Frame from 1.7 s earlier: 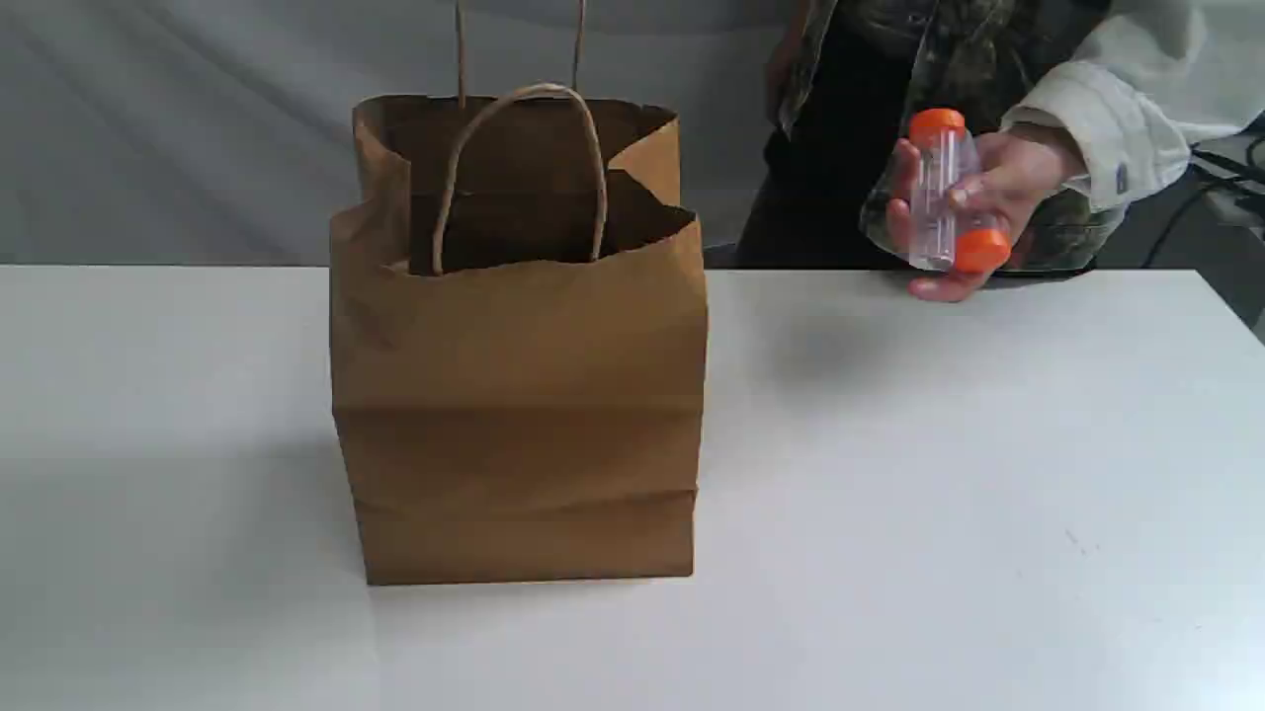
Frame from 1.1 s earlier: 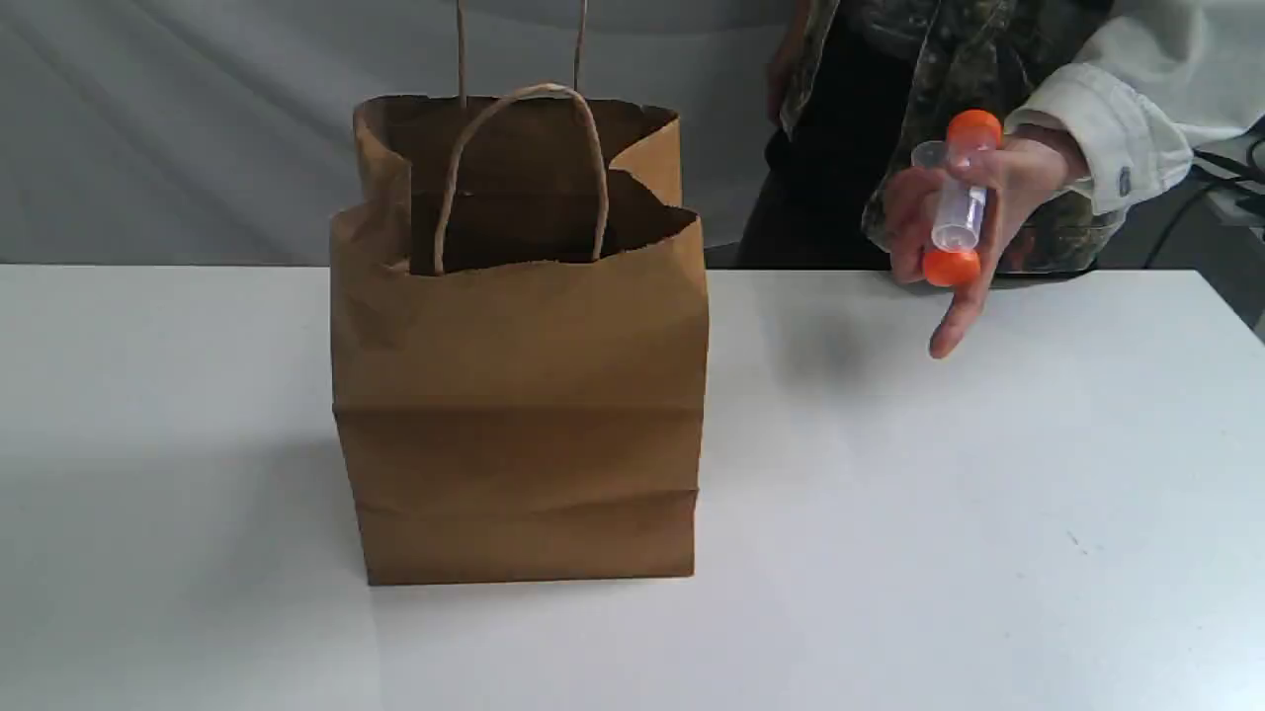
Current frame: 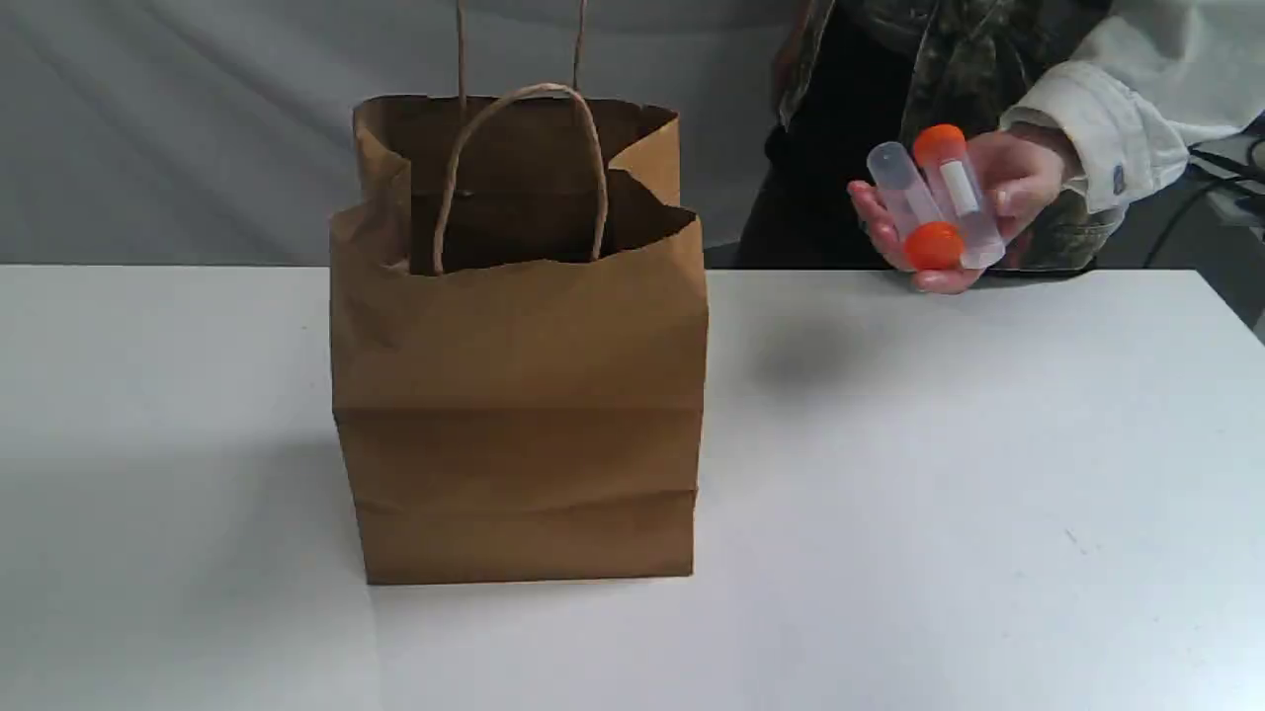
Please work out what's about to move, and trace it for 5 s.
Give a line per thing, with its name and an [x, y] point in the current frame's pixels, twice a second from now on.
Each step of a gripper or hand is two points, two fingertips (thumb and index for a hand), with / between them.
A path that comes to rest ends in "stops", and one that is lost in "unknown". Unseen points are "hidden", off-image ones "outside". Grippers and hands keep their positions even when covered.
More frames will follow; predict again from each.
clear tube with orange cap: [959, 196] [965, 194] [971, 192] [1008, 194] [1046, 196] [997, 209] [970, 217] stops
clear tube with orange cap: [913, 205] [921, 203] [929, 201] [967, 206] [1004, 211] [956, 224] [929, 230] stops
right gripper: outside outside [858, 40]/[880, 0] [793, 105]/[767, 62] [727, 170]/[654, 124] [682, 117]/[647, 87] [646, 102]/[635, 82] [624, 146]/[616, 125] [612, 157]/[604, 138] [608, 159]/[600, 141] [604, 162]/[596, 144]
hand on the left: [787, 91]/[779, 115] [793, 85]/[784, 109] [798, 79]/[789, 103] [744, 73]/[723, 99] [690, 67]/[658, 95] outside outside outside outside outside outside
hand on the right: [996, 201]/[917, 282] [1012, 219]/[926, 282] [1028, 237]/[935, 282] [1071, 240]/[979, 289] [1115, 243]/[1024, 296] [1056, 258]/[963, 306] [1022, 265]/[929, 311] stops

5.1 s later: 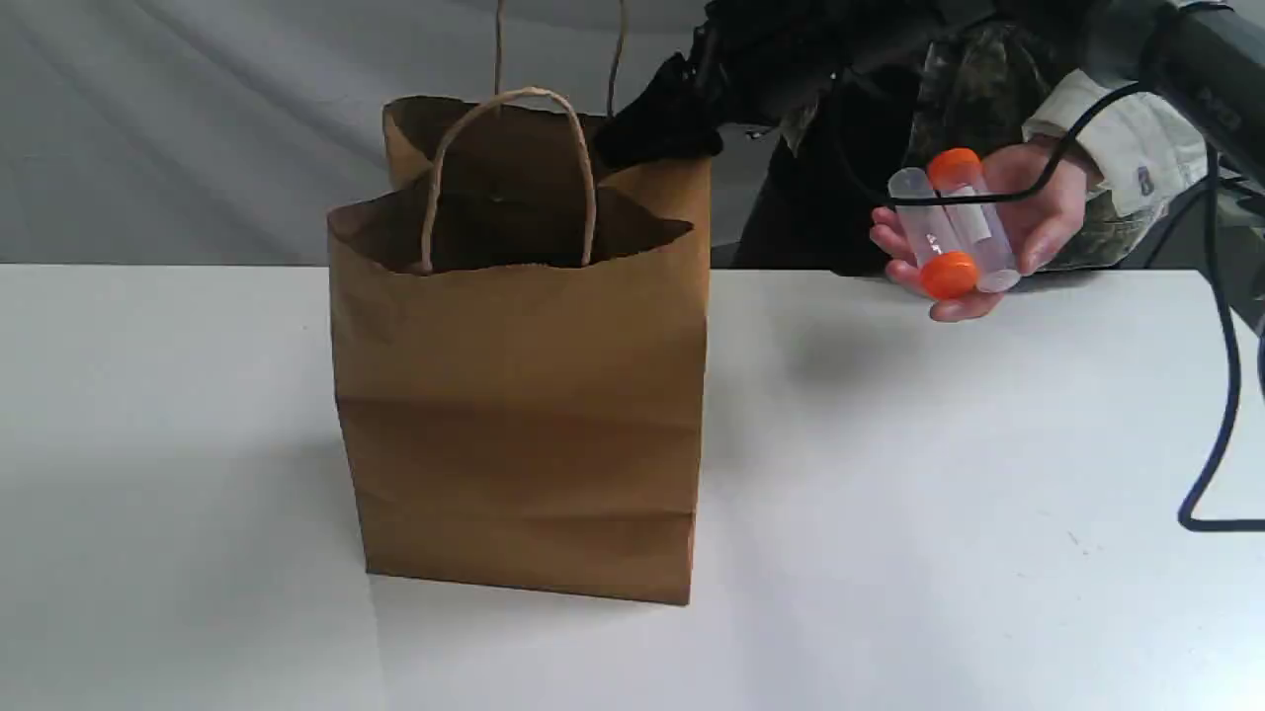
brown paper bag: [524, 348] [524, 340] [517, 336] [502, 334] [492, 324] [474, 317] [473, 339] [490, 383] [504, 409] [504, 409] [515, 369]
clear tube with orange cap: [973, 219] [973, 219] [974, 221] [976, 223] [974, 223] [974, 223] [975, 220] [976, 219] hidden [609, 75] hidden
clear tube with orange cap: [933, 233] [932, 233] [932, 234] [935, 235] [933, 235] [933, 235] [932, 232] [931, 231] hidden [654, 43] hidden
left gripper: outside outside outside [279, 243]/[206, 188] [469, 173]/[381, 84] [442, 129]/[356, 50] [447, 107]/[405, 81] outside [648, 0]/[623, 0] [648, 0]/[623, 0] [613, 64]/[592, 59]
right gripper: [603, 162]/[595, 144] [602, 164]/[595, 149] [597, 167]/[591, 152] [587, 167]/[581, 151] [579, 162]/[573, 145] [571, 156]/[565, 138] [593, 160]/[587, 117] [627, 169]/[647, 59] [627, 170]/[690, 18] [630, 170]/[694, 22] [620, 148]/[654, 55]
hand on the right: [1024, 267]/[933, 314] [1023, 268]/[932, 314] [1024, 269]/[932, 315] [1027, 271]/[935, 316] [1026, 271]/[933, 316] [1026, 270]/[933, 315] [1001, 252]/[931, 312] [965, 227]/[927, 310] outside [585, 83]/[573, 138] [786, 162]/[789, 198]

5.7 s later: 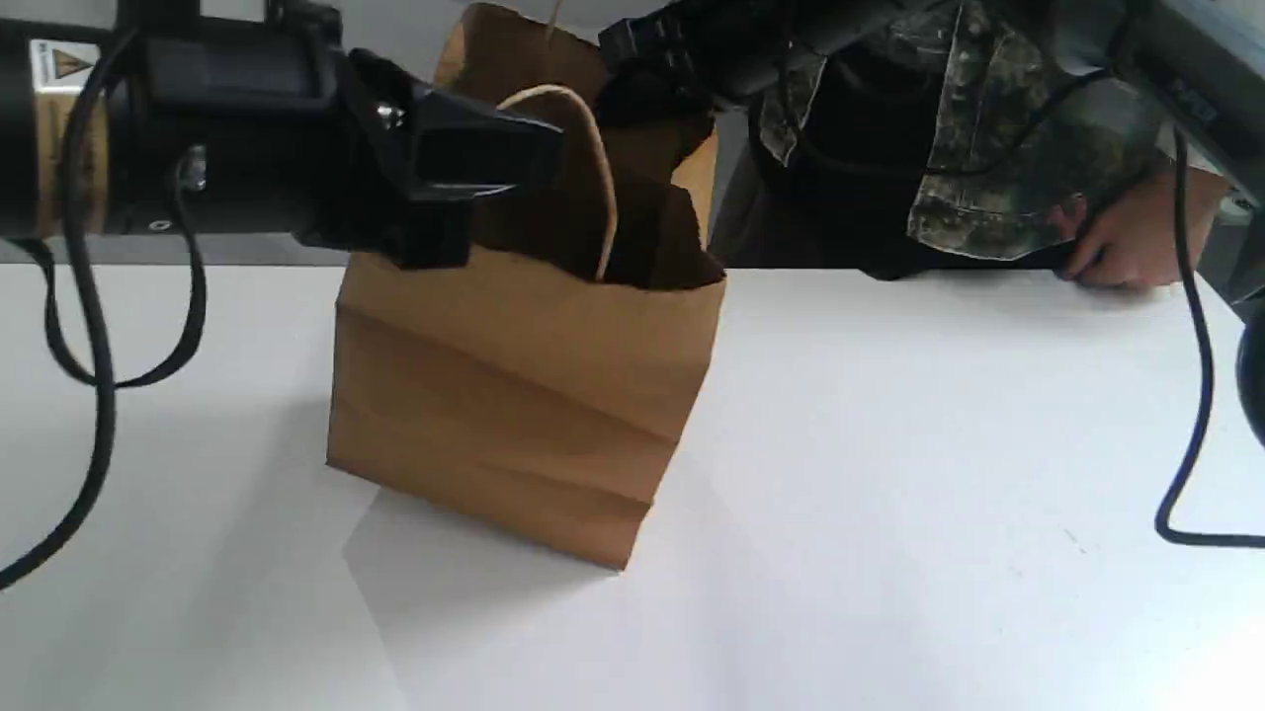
brown paper bag: [530, 312] [502, 306] [476, 324] stops
left gripper: [563, 154]/[550, 142] [538, 225]/[524, 211] [555, 203]/[542, 186] [526, 0]/[494, 0] outside outside outside outside outside outside outside
right gripper: [605, 119]/[599, 101] [551, 120]/[544, 103] [514, 115]/[506, 95] [534, 51]/[524, 28] outside outside outside outside outside outside outside
hand on the left: outside [694, 130]/[678, 142] outside [603, 134]/[589, 158] [593, 130]/[579, 154] stops
hand on the right: [1067, 273]/[1091, 282] [990, 239]/[998, 267] [961, 217]/[963, 241] [921, 205]/[921, 229] [911, 207]/[913, 231] [914, 207]/[913, 231] [915, 212]/[913, 234] [919, 217]/[915, 239] [920, 214]/[921, 234] [918, 209]/[916, 229] [921, 199]/[916, 218]

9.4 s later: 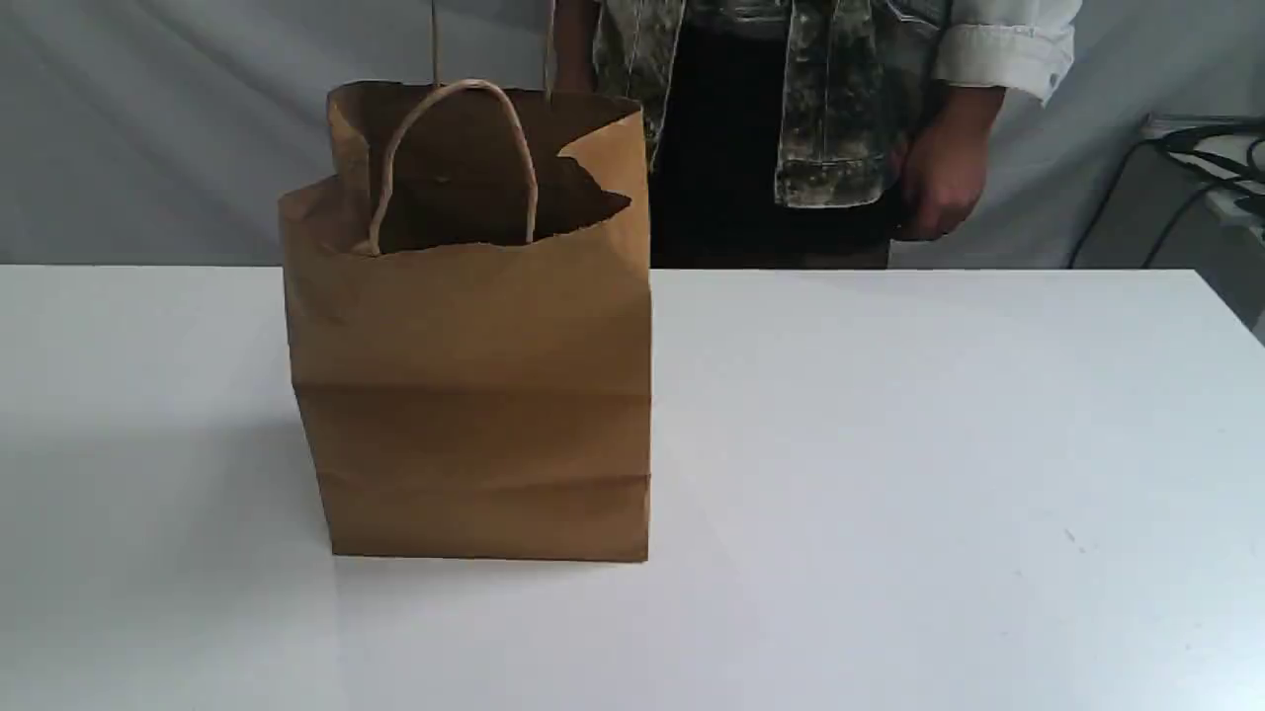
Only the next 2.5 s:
hand on the left: [587, 122]/[573, 146] [597, 126]/[583, 150] [623, 119]/[607, 140] [650, 116]/[631, 133] [671, 114]/[651, 125] [682, 101]/[664, 113]
hand on the right: [905, 217]/[895, 237] [929, 217]/[915, 237] [955, 230]/[951, 256] [975, 242]/[979, 271] [983, 250]/[989, 277] [986, 252]/[992, 280]

